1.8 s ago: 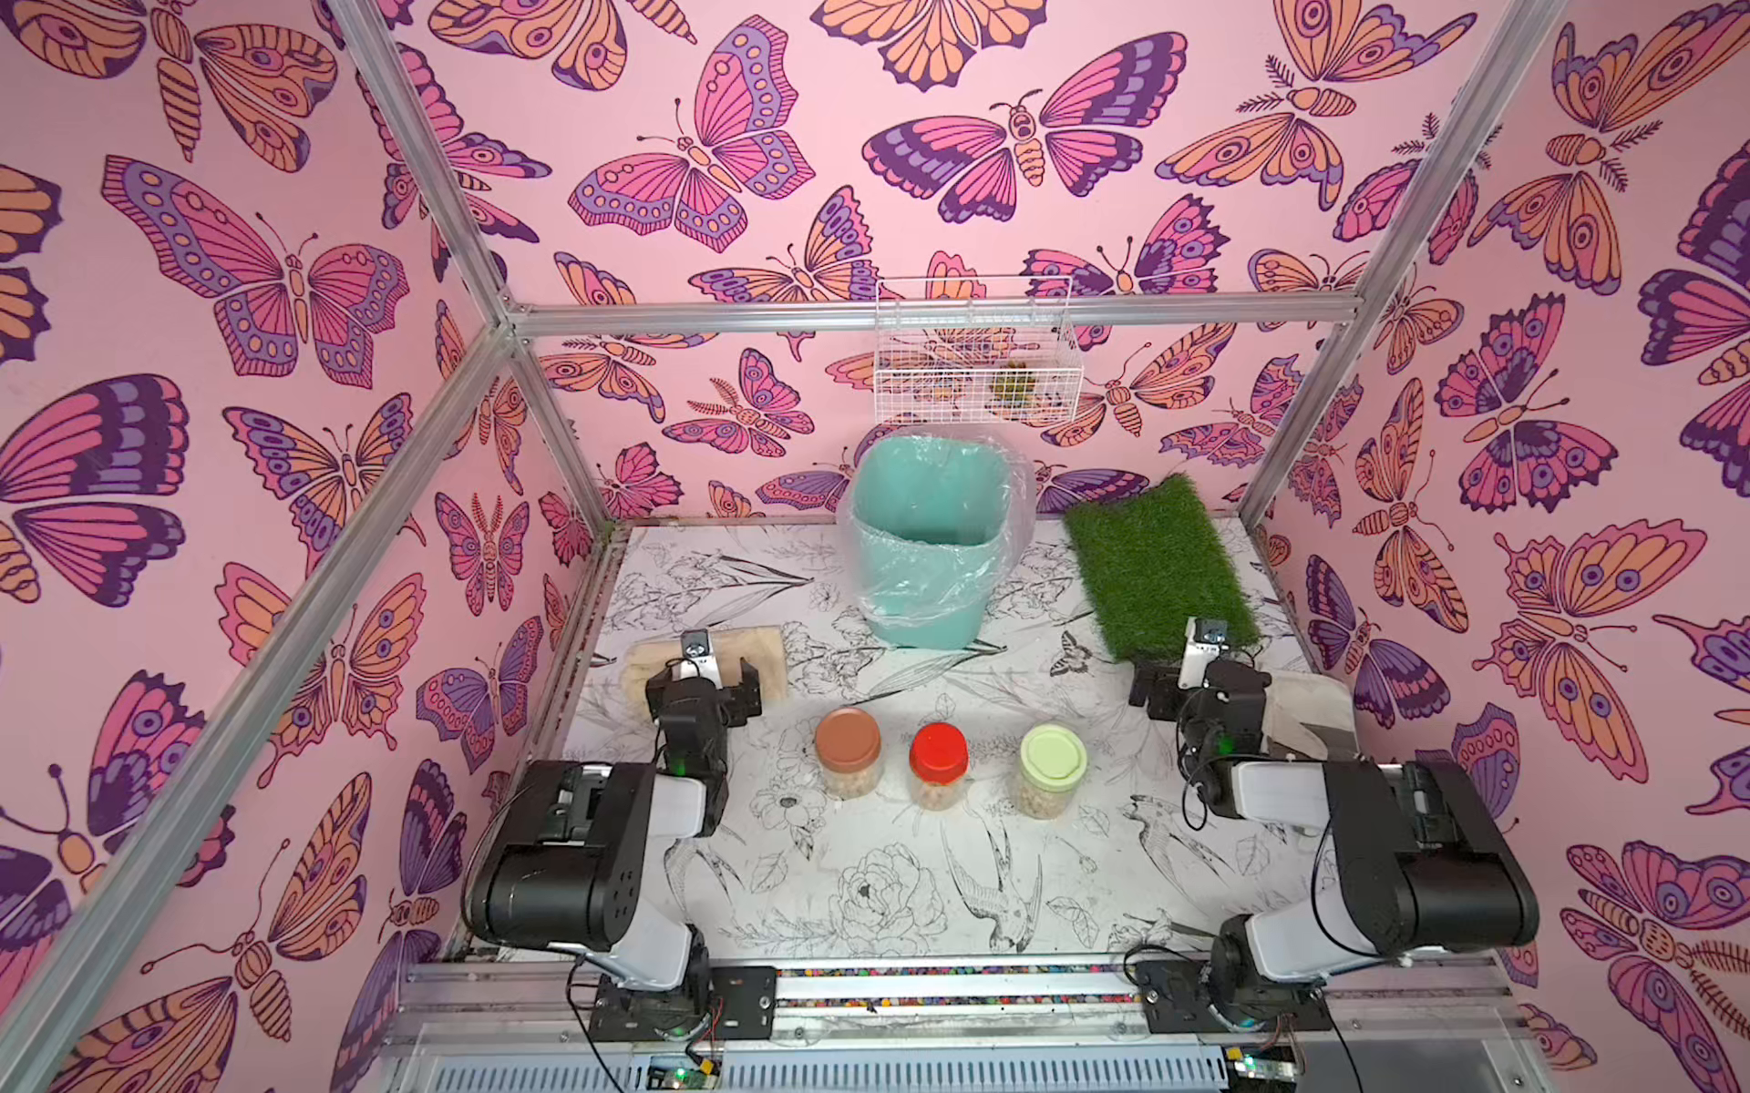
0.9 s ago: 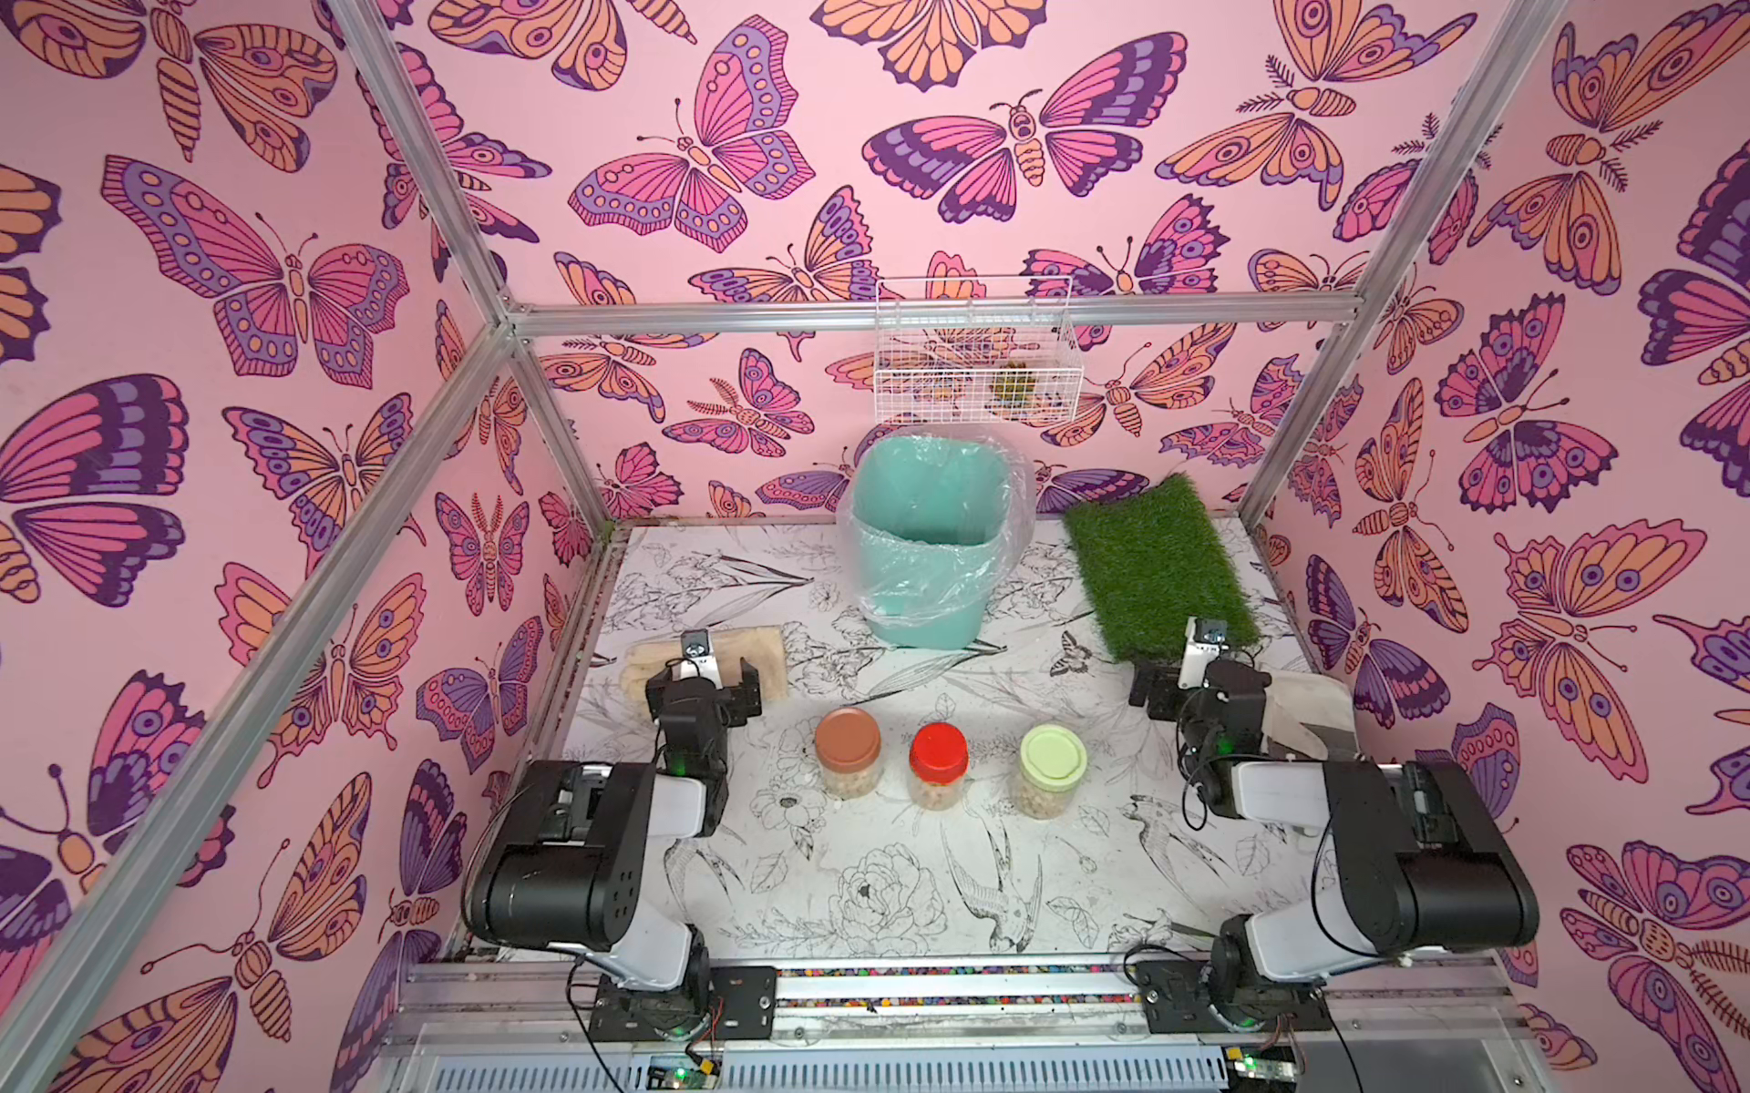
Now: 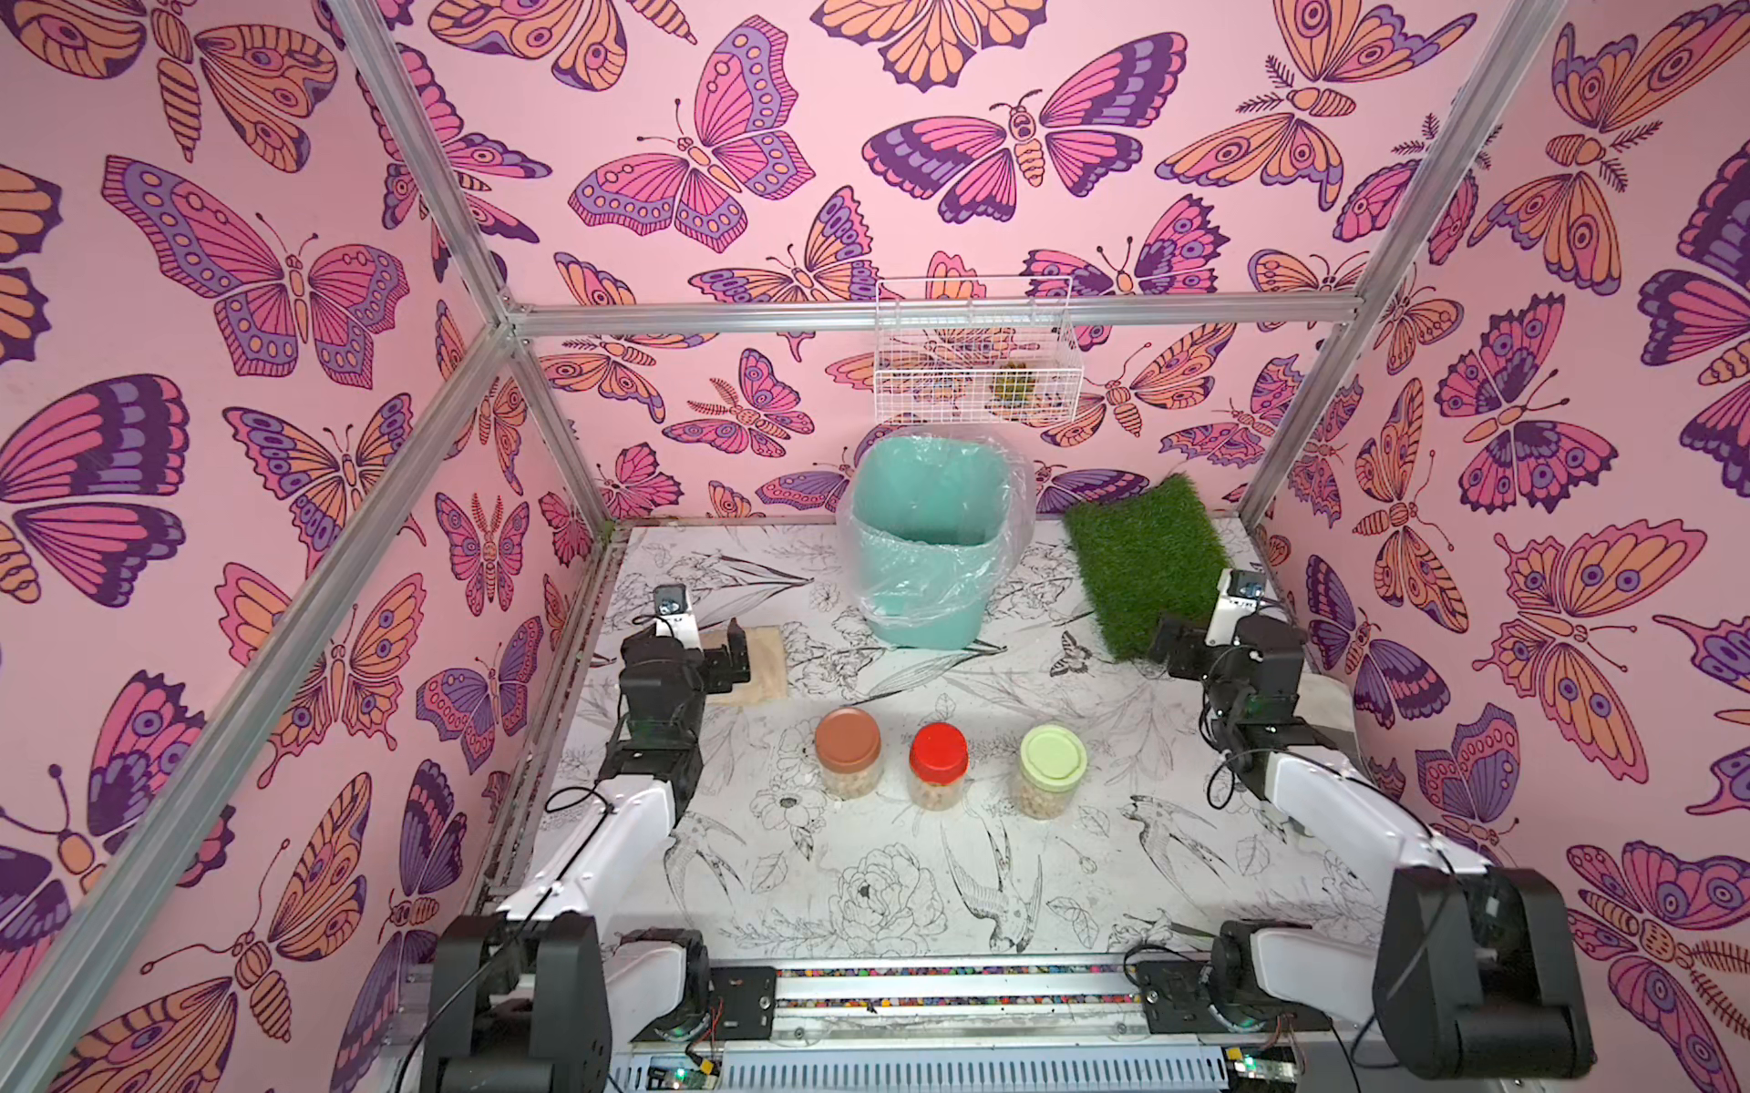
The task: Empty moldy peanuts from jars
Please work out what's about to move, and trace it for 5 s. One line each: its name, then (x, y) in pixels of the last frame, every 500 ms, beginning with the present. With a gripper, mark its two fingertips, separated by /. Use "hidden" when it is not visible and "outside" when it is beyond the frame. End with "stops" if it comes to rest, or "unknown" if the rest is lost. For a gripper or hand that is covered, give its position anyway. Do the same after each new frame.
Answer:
clear jar of peanuts: (850, 762) (850, 762) (850, 762) (850, 762) (850, 762) (850, 762) (850, 762) (850, 762) (859, 730) (881, 687) (903, 656)
brown jar lid: (848, 738) (848, 738) (848, 738) (848, 738) (848, 738) hidden hidden hidden hidden (893, 663) (922, 630)
robot's left gripper: (660, 627)/(735, 622) (695, 635)/(767, 642) (701, 649)/(769, 649) (668, 661)/(736, 649) (668, 665)/(735, 651) (673, 666)/(739, 651) (679, 669)/(743, 654) (681, 670)/(745, 655) (682, 651)/(748, 643) (728, 640)/(786, 648) (785, 639)/(840, 680)
robot's right gripper: (1159, 612)/(1231, 623) (1113, 595)/(1177, 591) (945, 708)/(994, 656) (844, 774)/(891, 711) (825, 769)/(875, 712) (821, 774)/(870, 724) (821, 771)/(871, 722) (823, 768)/(865, 727) (838, 760)/(885, 721) (867, 679)/(920, 653) (901, 646)/(953, 633)

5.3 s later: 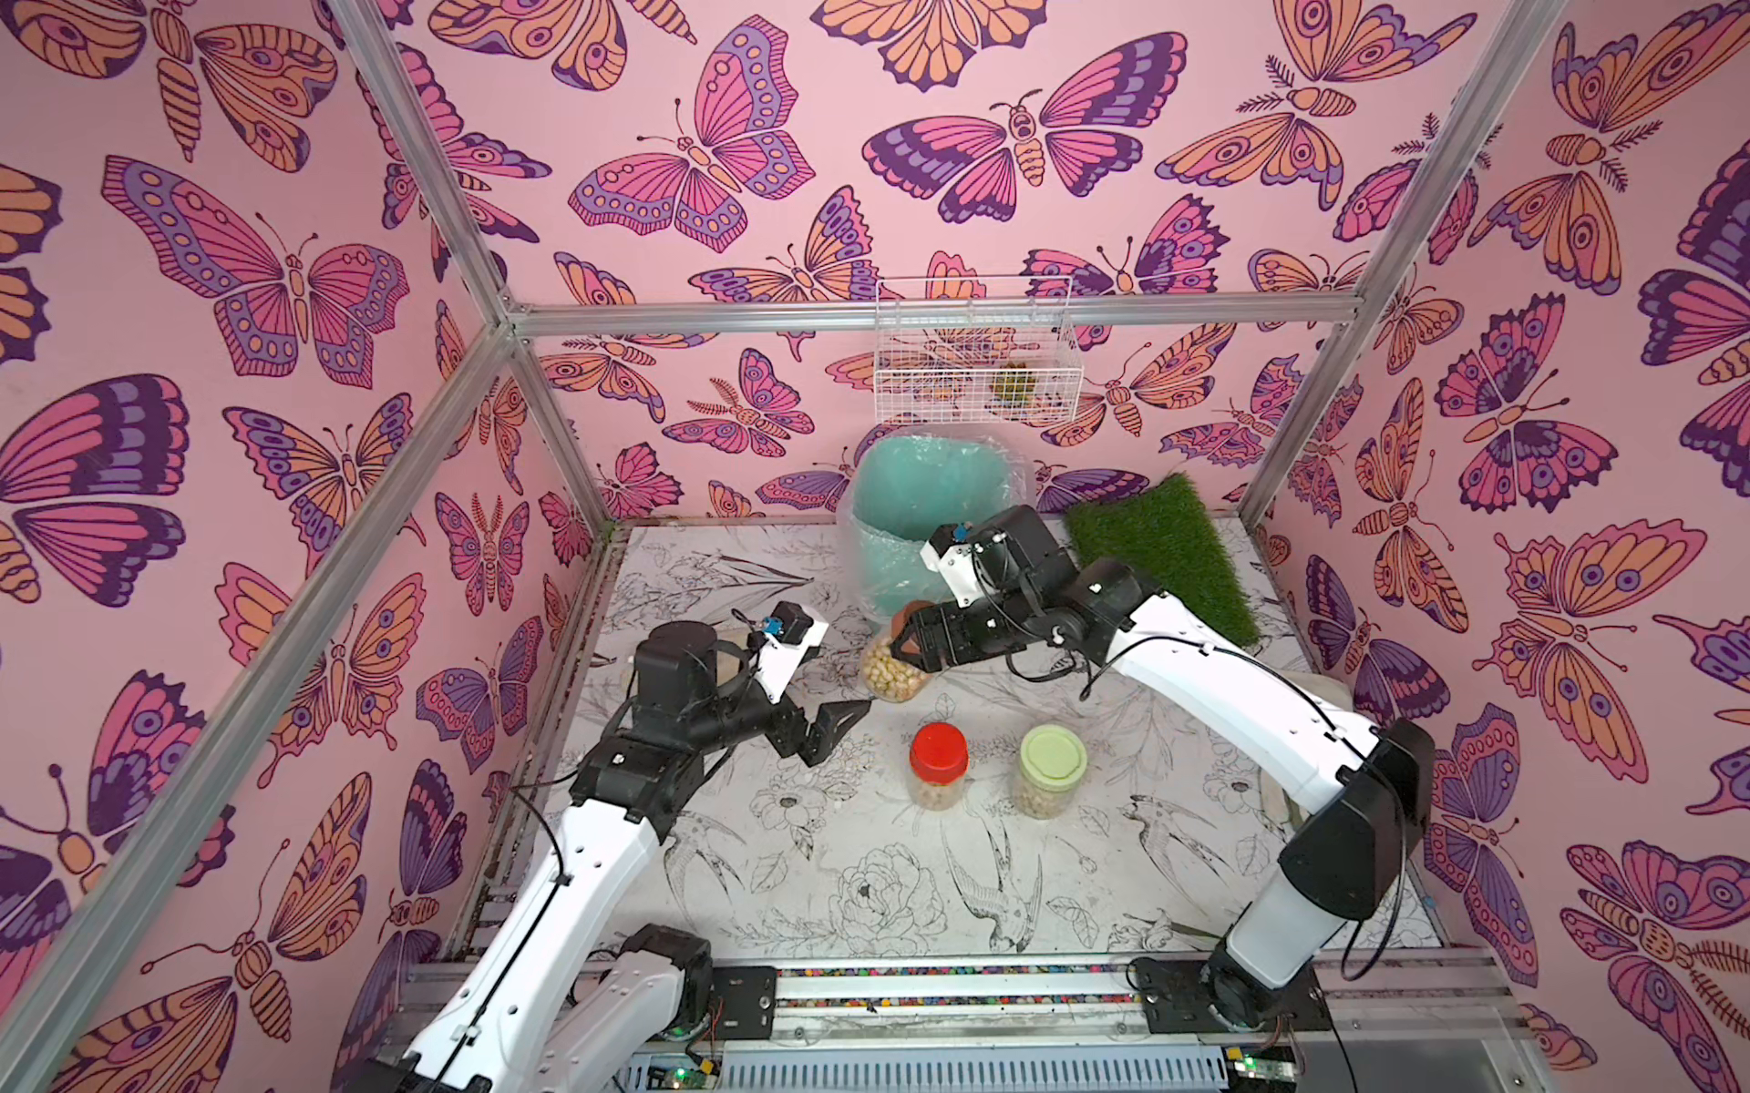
clear jar of peanuts: (900, 661) (883, 665) (865, 668) (859, 672) (859, 675) (859, 675) (859, 675) (857, 676) (854, 682) stops
brown jar lid: (919, 631) (904, 632) (889, 633) (880, 637) (878, 639) (875, 645) (875, 645) (873, 647) (867, 654) stops
robot's right gripper: (893, 650)/(944, 639) (877, 647)/(922, 638) (862, 649)/(899, 642) (856, 654)/(894, 646) (854, 657)/(891, 650) (854, 663)/(892, 652) (852, 665)/(891, 653) (849, 668)/(887, 656) stops

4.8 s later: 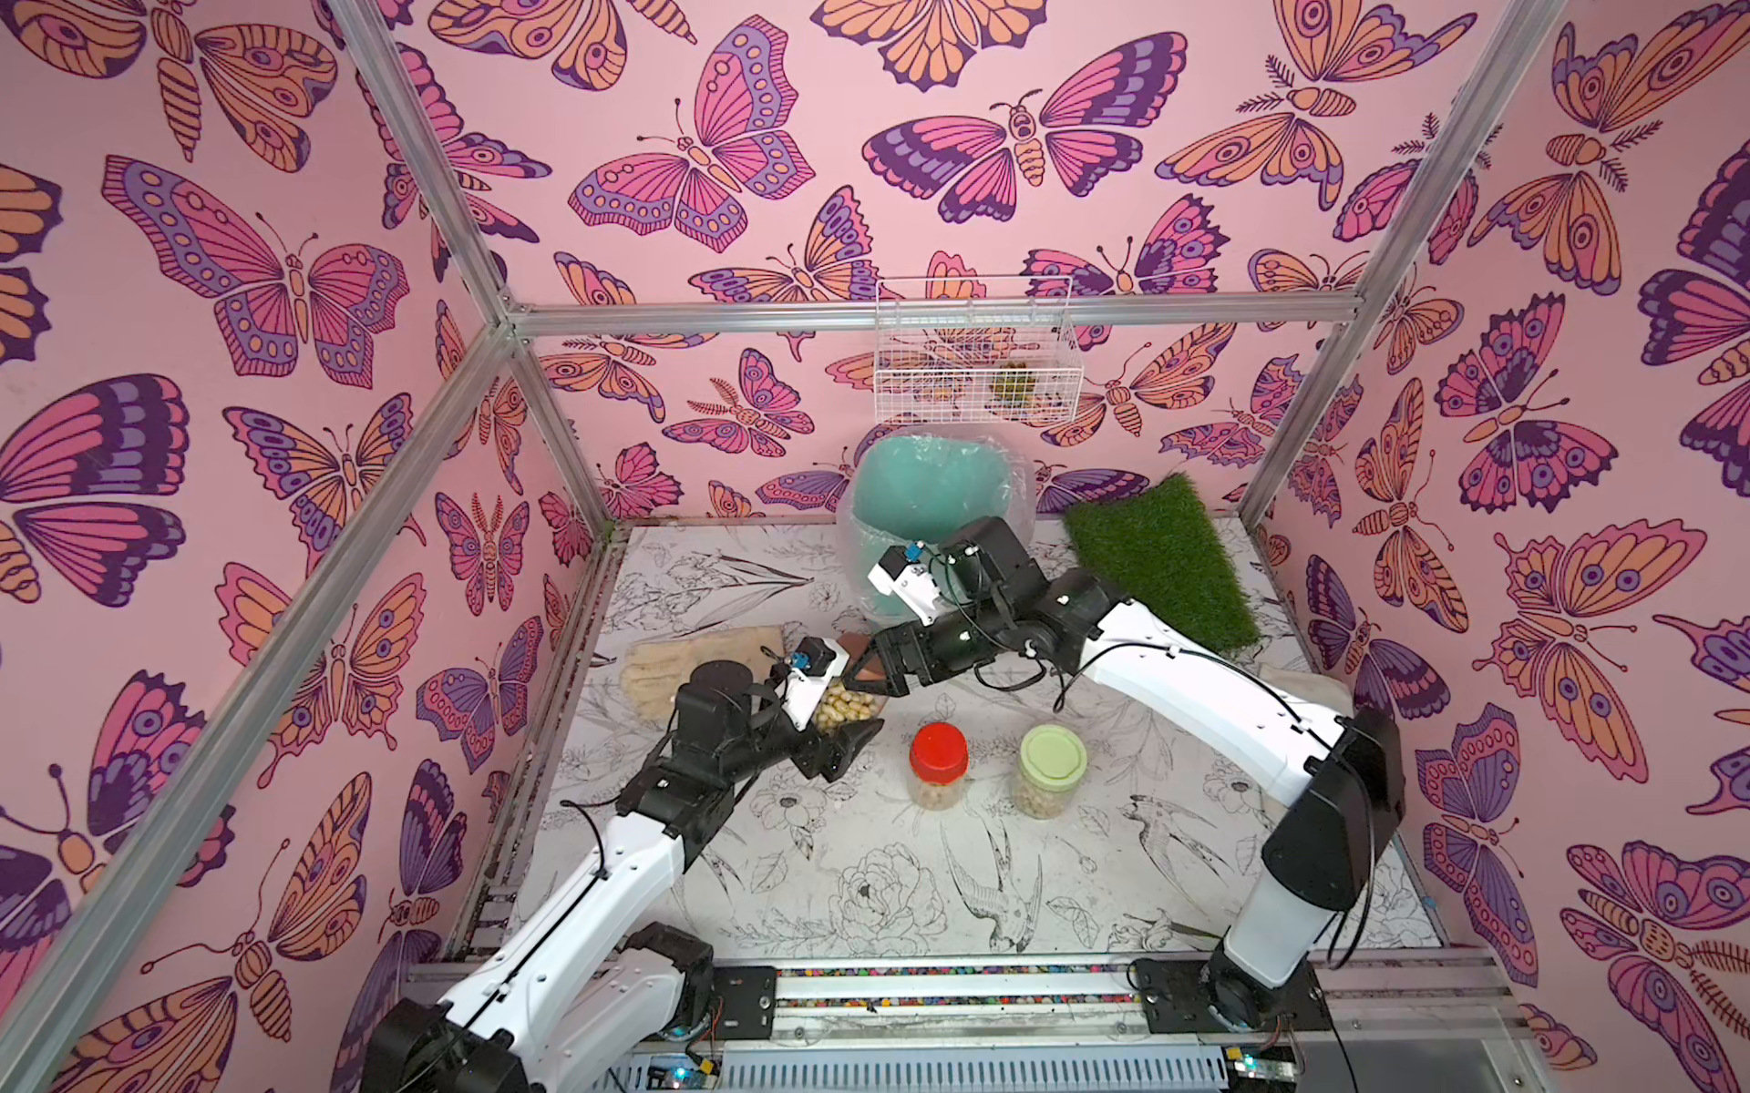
robot's right gripper: (844, 683)/(889, 668) (846, 677)/(883, 667) (858, 671)/(888, 651) (879, 693)/(887, 647) (884, 677)/(900, 631) (876, 644)/(922, 636) (854, 651)/(905, 647) (847, 660)/(891, 655) (852, 668)/(889, 652) (877, 691)/(885, 647) (875, 688)/(886, 640)

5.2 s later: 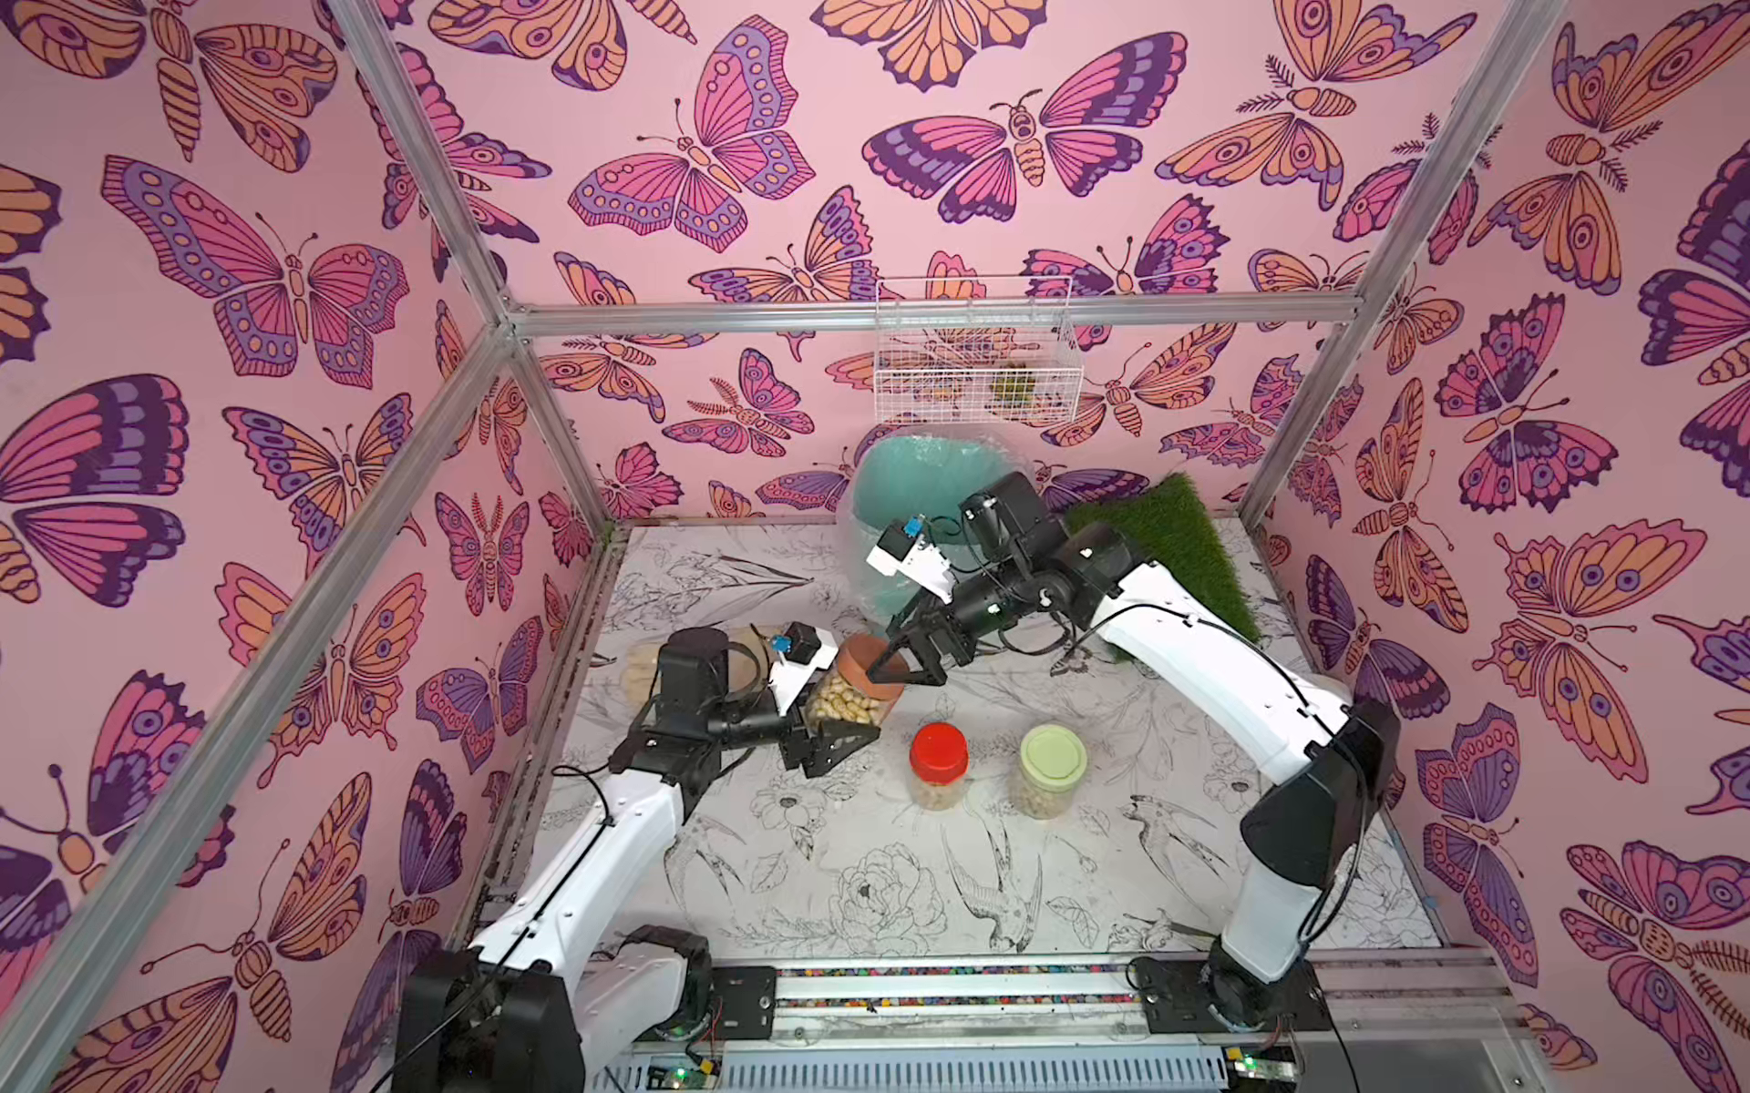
clear jar of peanuts: (850, 694) (850, 694) (850, 694) (850, 694) (850, 694) (850, 693) (851, 691) (853, 691) (853, 694) (834, 677) (784, 660)
brown jar lid: (872, 667) (872, 667) (872, 667) (870, 667) (871, 667) (872, 665) (875, 661) (882, 661) (889, 628) (903, 657) (876, 723)
robot's left gripper: (854, 678)/(878, 730) (854, 678)/(878, 729) (852, 676)/(877, 727) (852, 677)/(877, 727) (849, 680)/(875, 729) (853, 678)/(878, 729) (857, 676)/(880, 729) (861, 676)/(881, 732) (857, 683)/(879, 733) (826, 663)/(864, 705) (757, 633)/(811, 658)
robot's right gripper: (868, 674)/(889, 634) (871, 648)/(919, 640) (848, 658)/(899, 651) (841, 664)/(891, 656) (841, 668)/(883, 657) (861, 673)/(882, 644) (872, 675)/(887, 640) (885, 685)/(882, 635) (894, 655)/(883, 600) (904, 686)/(907, 627) (877, 783)/(890, 712)

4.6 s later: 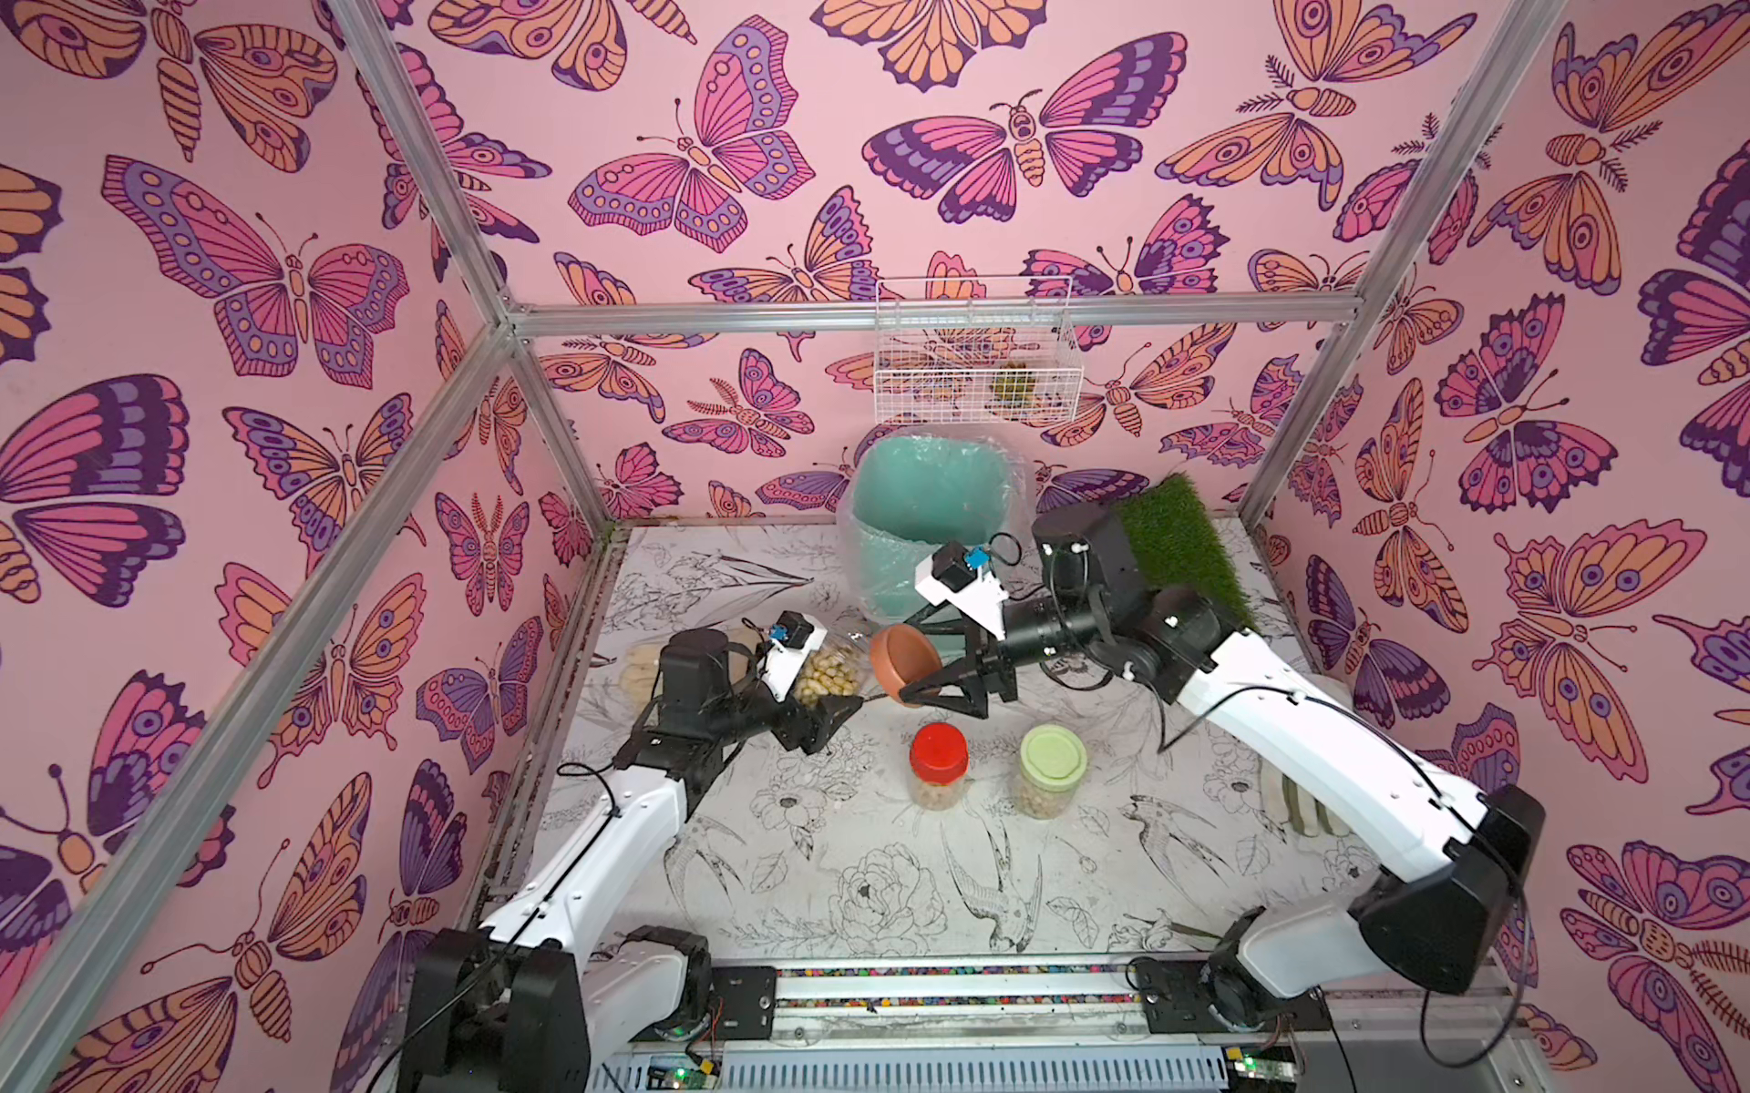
clear jar of peanuts: (831, 675) (777, 657) (730, 643) (729, 648) (727, 650) (728, 650) (731, 642) (746, 596) (787, 534) (839, 482) (877, 469)
brown jar lid: (905, 661) (871, 733) (841, 795) (831, 792) hidden hidden hidden (848, 792) stops
robot's left gripper: (819, 657)/(859, 698) (744, 631)/(801, 653) (693, 642)/(756, 652) (693, 648)/(755, 658) (691, 649)/(753, 659) (691, 649)/(753, 659) (697, 650)/(759, 662) (711, 583)/(773, 607) (760, 511)/(815, 550) (831, 441)/(874, 492) (884, 426)/(906, 488)
robot's right gripper: (902, 695)/(905, 632) (871, 786)/(885, 716) (834, 822)/(856, 759) (819, 815)/(847, 760) (823, 815)/(853, 762) (824, 817)/(859, 761) (818, 804)/(858, 743) (858, 721)/(914, 669) (946, 669)/(1005, 646) (979, 679)/(1036, 666) (995, 688)/(1051, 678)

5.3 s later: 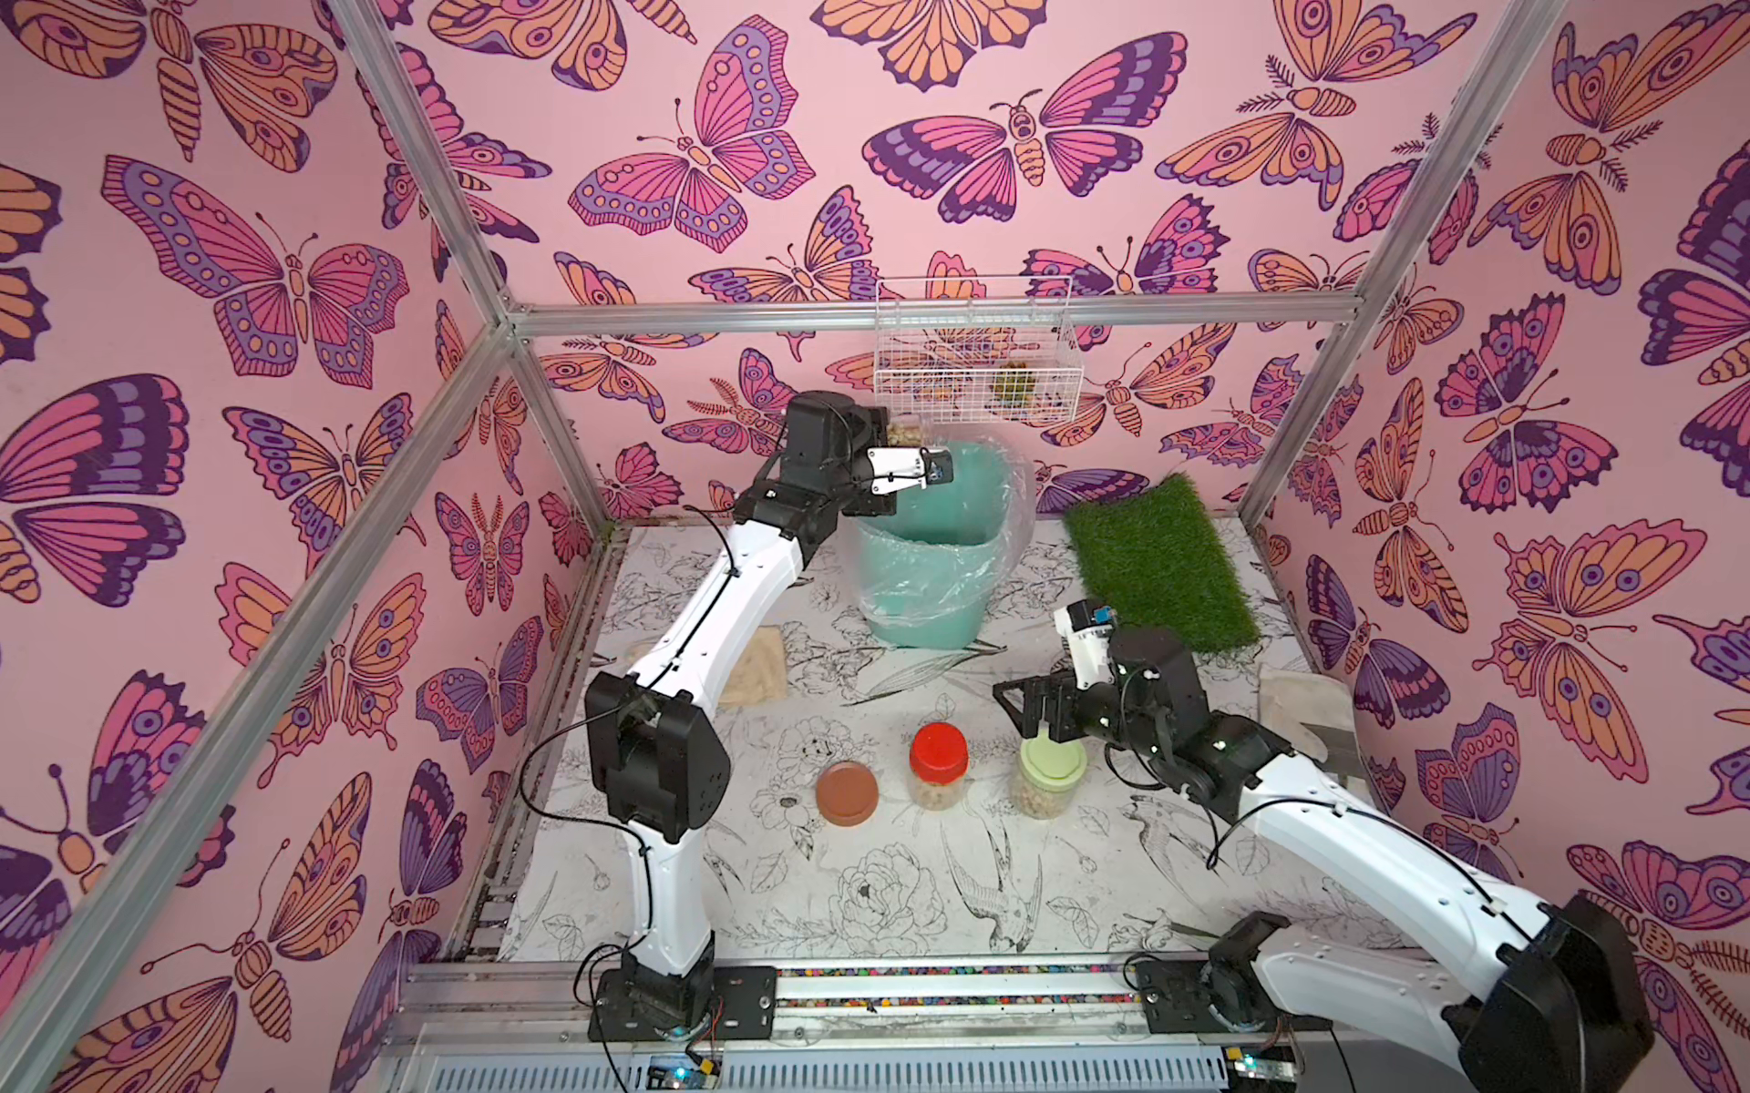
robot's left gripper: (892, 414)/(897, 479) (907, 419)/(889, 479) (914, 438)/(885, 492) (912, 438)/(878, 489) (909, 437)/(877, 490) (893, 411)/(901, 478) (860, 422)/(897, 480) (871, 409)/(862, 473) (915, 417)/(880, 465) (915, 448)/(878, 493) (910, 445)/(873, 491)
robot's right gripper: (995, 690)/(1051, 680) (994, 691)/(1048, 682) (989, 691)/(1042, 684) (986, 692)/(1038, 687) (983, 695)/(1034, 691) (982, 697)/(1032, 693) (975, 700)/(1025, 699) (973, 699)/(1023, 698) stops

